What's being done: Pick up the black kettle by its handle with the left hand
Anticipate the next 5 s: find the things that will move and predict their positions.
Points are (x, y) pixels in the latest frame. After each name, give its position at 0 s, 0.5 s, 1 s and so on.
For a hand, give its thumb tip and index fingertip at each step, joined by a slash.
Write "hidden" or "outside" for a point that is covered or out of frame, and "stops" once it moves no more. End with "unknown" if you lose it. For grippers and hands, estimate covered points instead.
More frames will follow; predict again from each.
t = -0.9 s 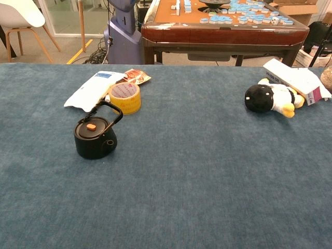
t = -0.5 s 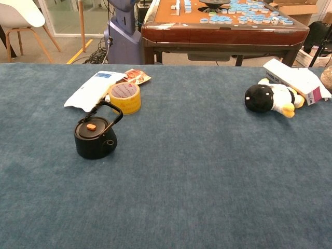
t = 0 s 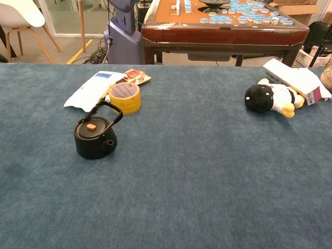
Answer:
black kettle: (96, 134) (96, 134) (96, 134) (96, 134) (96, 134) (90, 139) (83, 142) (80, 145) stops
left robot hand: outside (58, 85)/(67, 62) (91, 89)/(90, 81) (106, 89)/(103, 94) (119, 93)/(113, 105) (120, 96)/(106, 112) (100, 95)/(80, 113) (71, 95)/(55, 111) (63, 113)/(53, 124) (70, 131)/(61, 137) (77, 141)/(66, 145)

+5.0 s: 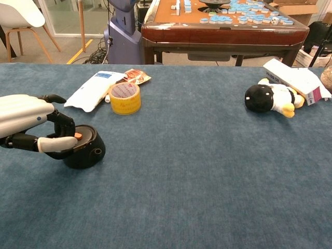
black kettle: (78, 147) (78, 147) (78, 149) (77, 150) (77, 152) (77, 152) (80, 153) (79, 155) (64, 143) (47, 130) (39, 129)
left robot hand: (77, 141)/(66, 145) (76, 149)/(62, 151) (80, 159)/(60, 157) (81, 165)/(56, 159) (84, 169)/(52, 161) (87, 169)/(51, 160) (95, 153)/(59, 149) (101, 125)/(69, 128) (87, 104)/(54, 110) (68, 98)/(35, 101) (59, 104)/(25, 102)

